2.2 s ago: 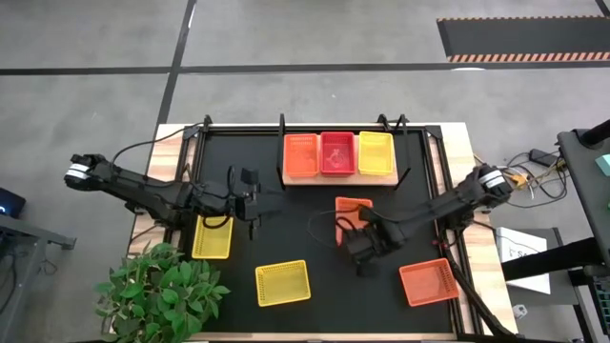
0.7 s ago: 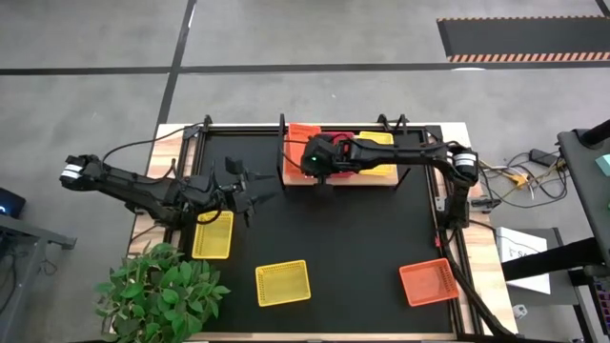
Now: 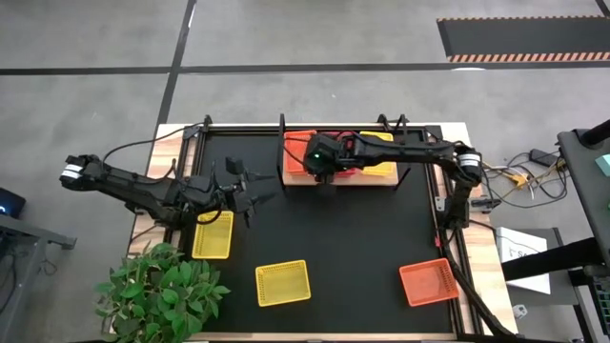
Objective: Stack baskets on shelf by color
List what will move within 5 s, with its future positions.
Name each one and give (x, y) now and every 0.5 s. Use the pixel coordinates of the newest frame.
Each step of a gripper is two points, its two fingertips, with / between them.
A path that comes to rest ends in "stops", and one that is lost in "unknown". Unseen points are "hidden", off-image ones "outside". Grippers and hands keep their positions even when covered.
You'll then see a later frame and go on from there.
left gripper: (274, 176)/(276, 193) (283, 184)/(284, 201) (304, 183)/(304, 198) (307, 173)/(310, 185) (305, 167)/(308, 172) (305, 165)/(308, 169) (305, 168)/(309, 172) (307, 167)/(310, 180) (303, 178)/(305, 193) (297, 193)/(296, 208) (284, 216)/(282, 232)
right gripper: (312, 158)/(320, 158) (327, 179)/(332, 189) (341, 189)/(343, 206) (350, 186)/(347, 203) (352, 186)/(348, 203) (352, 186)/(348, 203) (352, 187)/(349, 204) (359, 187)/(353, 205) (368, 188)/(361, 205) (371, 195)/(366, 211) (352, 224)/(355, 240)

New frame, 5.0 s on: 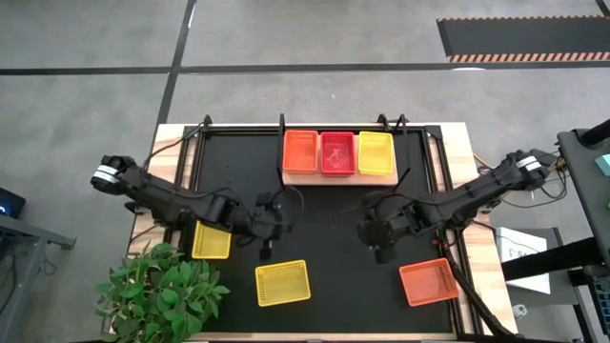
yellow plastic basket: (283, 283) (283, 283) (283, 283) (280, 283) (288, 265) (321, 243) (367, 145) (373, 149) (374, 152) stops
left gripper: (284, 216)/(282, 232) (283, 211)/(283, 228) (280, 198)/(282, 214) (280, 198)/(282, 214) (284, 191)/(284, 196) (281, 187)/(282, 191) stops
right gripper: (352, 224)/(355, 240) (310, 245)/(319, 268) (296, 268)/(308, 282) (298, 273)/(303, 277) (304, 269)/(309, 272) (335, 247)/(338, 250) (377, 153)/(381, 156) (384, 154)/(389, 156) stops

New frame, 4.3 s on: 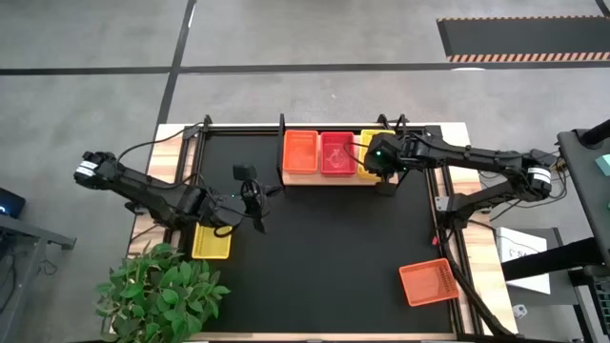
right gripper: (387, 157)/(392, 159) (387, 157)/(392, 159) (387, 157)/(392, 159) (387, 157)/(392, 159) (387, 157)/(393, 159) (385, 156)/(393, 160) (382, 151)/(391, 154) (378, 144)/(387, 146) (375, 138)/(384, 138) (375, 135)/(384, 136) (373, 147)/(383, 152)

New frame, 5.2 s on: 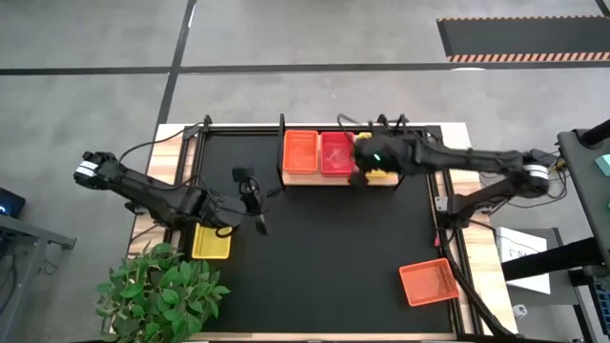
yellow plastic basket: (213, 234) (213, 234) (213, 234) (213, 234) (210, 234) (205, 232) (201, 232) (201, 232) (201, 232) (215, 232) (250, 232)
left gripper: (280, 189)/(281, 192) (280, 198)/(281, 202) (263, 215)/(265, 229) (237, 227)/(244, 237) (223, 230)/(232, 237) (218, 230)/(226, 236) (213, 230)/(222, 235) (213, 230)/(226, 238) (212, 232)/(225, 240) (223, 234)/(229, 238) (248, 237)/(250, 241)
right gripper: (372, 155)/(381, 162) (357, 174)/(361, 179) (355, 178)/(357, 181) (356, 178)/(357, 181) (359, 175)/(358, 182) (364, 169)/(360, 185) (367, 165)/(361, 188) (366, 165)/(363, 194) (366, 165)/(363, 195) (362, 172)/(361, 199) (351, 189)/(354, 210)

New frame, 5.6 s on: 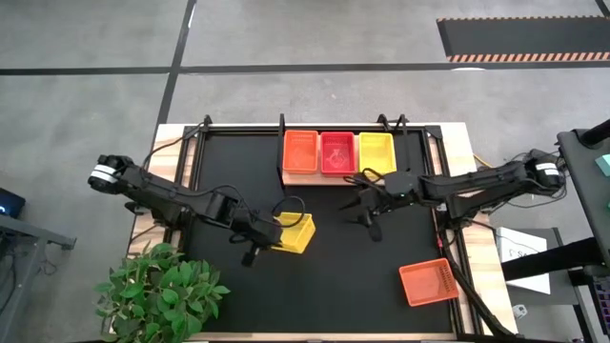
yellow plastic basket: (293, 232) (294, 235) (295, 236) (296, 237) (302, 231) (315, 210) (341, 180) (368, 149) (377, 149) stops
left gripper: (277, 239)/(275, 244) (279, 240)/(277, 245) (280, 240)/(278, 245) (282, 236)/(278, 251) (283, 234)/(275, 252) (284, 228)/(277, 243) (285, 225)/(280, 239) (286, 225)/(281, 238) (286, 222)/(281, 235) (285, 219)/(281, 232) (280, 220)/(277, 234)
right gripper: (338, 210)/(347, 222) (304, 226)/(317, 240) (295, 240)/(304, 248) (300, 243)/(304, 246) (308, 238)/(312, 241) (325, 214)/(328, 218) (346, 189)/(348, 193) (363, 170)/(365, 172) (370, 165)/(372, 169) (369, 166)/(371, 170) (373, 155)/(373, 167)

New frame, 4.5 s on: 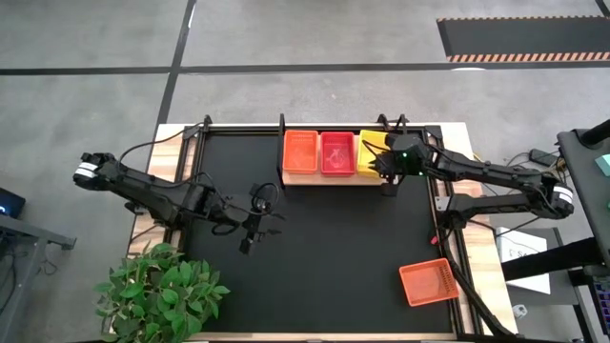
right gripper: (369, 166)/(371, 170) (373, 155)/(373, 167) (374, 156)/(379, 166) (376, 156)/(385, 165) (379, 156)/(389, 165) (386, 156)/(393, 160) (386, 153)/(394, 158) (377, 164)/(390, 170) (371, 193)/(385, 201) (388, 232)/(402, 241) (400, 267)/(415, 273)

